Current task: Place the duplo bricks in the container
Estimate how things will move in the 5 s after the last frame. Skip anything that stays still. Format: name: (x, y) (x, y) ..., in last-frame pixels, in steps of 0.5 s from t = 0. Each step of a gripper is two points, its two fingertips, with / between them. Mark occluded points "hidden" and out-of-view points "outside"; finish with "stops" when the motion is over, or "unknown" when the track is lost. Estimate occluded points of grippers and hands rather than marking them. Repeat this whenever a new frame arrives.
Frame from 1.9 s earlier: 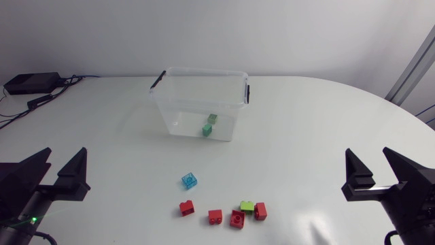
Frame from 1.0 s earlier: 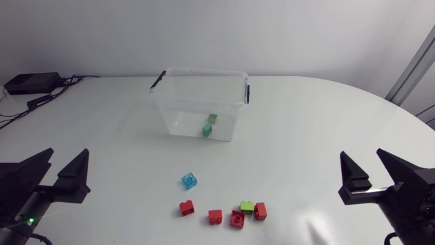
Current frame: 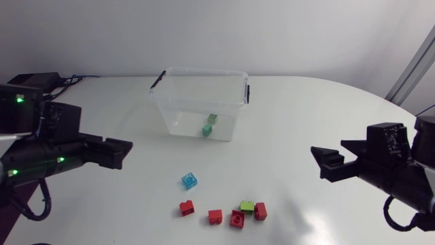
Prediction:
red duplo brick: (187, 208) (187, 208) (187, 208) (187, 208) (187, 212) (187, 215) (187, 216) (187, 216) (188, 220) (184, 199) (182, 156)
robot's left gripper: (104, 144)/(135, 151) (137, 152)/(159, 173) (165, 186)/(175, 215) (179, 204)/(184, 233) (186, 213)/(189, 231) (187, 215)/(188, 228) (183, 207)/(184, 222) (183, 215)/(184, 243) (186, 224)/(186, 235) (184, 219)/(184, 229) (179, 152)/(181, 160)
robot's right gripper: (309, 150)/(341, 144) (296, 163)/(323, 155) (291, 183)/(312, 164) (277, 201)/(291, 175) (270, 213)/(277, 185) (265, 226)/(267, 195) (263, 230)/(263, 200) (262, 228)/(262, 199) (260, 229)/(260, 200) (260, 222)/(259, 208) (266, 222)/(265, 210)

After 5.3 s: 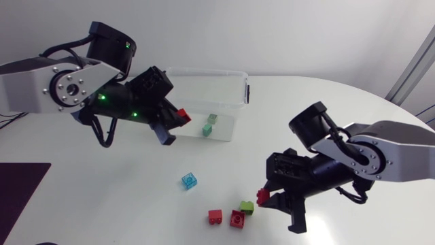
red duplo brick: (183, 116) (186, 88) (194, 105) (197, 112) stops
red duplo brick: (263, 197) (256, 161) (249, 126) (240, 101) (232, 91) (227, 125) (222, 127) stops
translucent blue duplo brick: (189, 180) (189, 180) (189, 180) (189, 180) (189, 180) (189, 180) (189, 180) (189, 176) (186, 143) (183, 94) (191, 86)
robot's left gripper: (182, 121)/(186, 128) (184, 91)/(190, 96) (179, 79)/(189, 85) (166, 75)/(183, 87) (176, 131)/(190, 149) (182, 160)/(194, 179) (184, 174)/(194, 194) (188, 182)/(192, 191) (187, 142)/(193, 151) (182, 90)/(189, 98) (190, 83)/(197, 89)
robot's right gripper: (263, 207)/(264, 195) (257, 170)/(259, 160) (247, 133)/(252, 124) (236, 95)/(242, 89) (231, 86)/(237, 81) (227, 91)/(243, 77) (238, 125)/(256, 102) (254, 203)/(262, 172) (251, 222)/(255, 192) (250, 222)/(253, 198) (250, 211)/(251, 204)

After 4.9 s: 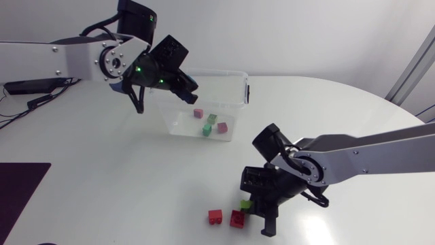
translucent blue duplo brick: (190, 82) (194, 102) (203, 118) stops
lime green duplo brick: (247, 207) (254, 184) (253, 124) (240, 89) (230, 94) (227, 114) (228, 127) stops
robot's left gripper: (190, 85)/(196, 91) (186, 74)/(201, 86) (179, 88)/(199, 107) (182, 155)/(194, 186) (176, 184)/(185, 219) (181, 207)/outside (178, 228)/outside (179, 244)/outside outside outside outside
robot's right gripper: (250, 214)/(251, 206) (257, 199)/(259, 190) (256, 132)/(260, 125) (241, 95)/(245, 90) (231, 91)/(235, 87) (228, 95)/(244, 82) (240, 114)/(258, 95) (248, 141)/(266, 119) (256, 149)/(274, 127) (263, 148)/(281, 126) (253, 189)/(267, 161)

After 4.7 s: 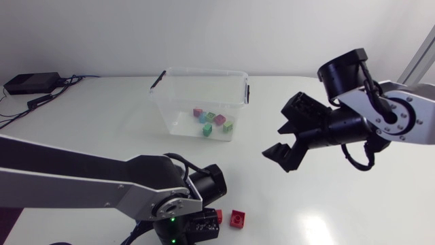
green duplo brick: hidden (184, 220) (192, 146) (193, 117) (194, 89) (201, 115) (203, 122) stops
red duplo brick: (237, 219) (237, 219) (237, 219) (238, 216) (238, 214) (245, 165) (242, 111) (236, 86) (225, 100) (213, 122) (213, 122)
robot's left gripper: outside (174, 224)/(176, 238) (186, 153)/(190, 164) (188, 104)/(195, 113) (190, 89)/(197, 96) (182, 84)/(200, 101) (191, 125)/(206, 153) (200, 176)/(207, 211) (206, 199)/(209, 237) (210, 203)/(213, 239) (213, 221)/(214, 236)
robot's right gripper: (262, 157)/(279, 133) (247, 207)/(258, 175) (240, 230)/(247, 197) (241, 235)/(247, 206) (242, 225)/(244, 214) (247, 179)/(251, 169) (244, 118)/(250, 111) (236, 91)/(243, 86) (229, 91)/(243, 81) (258, 103)/(279, 87) (283, 150)/(304, 131)

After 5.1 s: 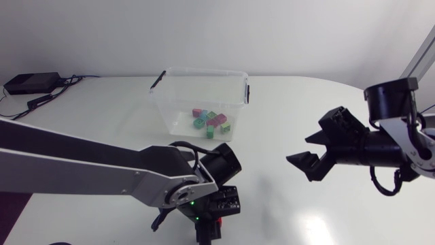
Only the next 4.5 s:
red duplo brick: (215, 220) (217, 178) (199, 84) (187, 103) (181, 110) stops
robot's left gripper: (212, 222)/(213, 235) (212, 180)/(215, 189) (197, 91)/(202, 98) (177, 71)/(193, 84) (146, 55)/(172, 72) (98, 57)/(135, 76) (78, 77)/(121, 97) (63, 97)/(107, 120) (31, 107)/(80, 125) (45, 132)/(90, 144)
robot's right gripper: (285, 161)/(306, 142) (295, 169)/(317, 150) (310, 173)/(336, 156) (318, 170)/(346, 153) (329, 160)/(363, 144) (333, 159)/(369, 145) (337, 152)/(375, 140) (348, 147)/(390, 135) (347, 148)/(390, 137) (343, 151)/(385, 145)

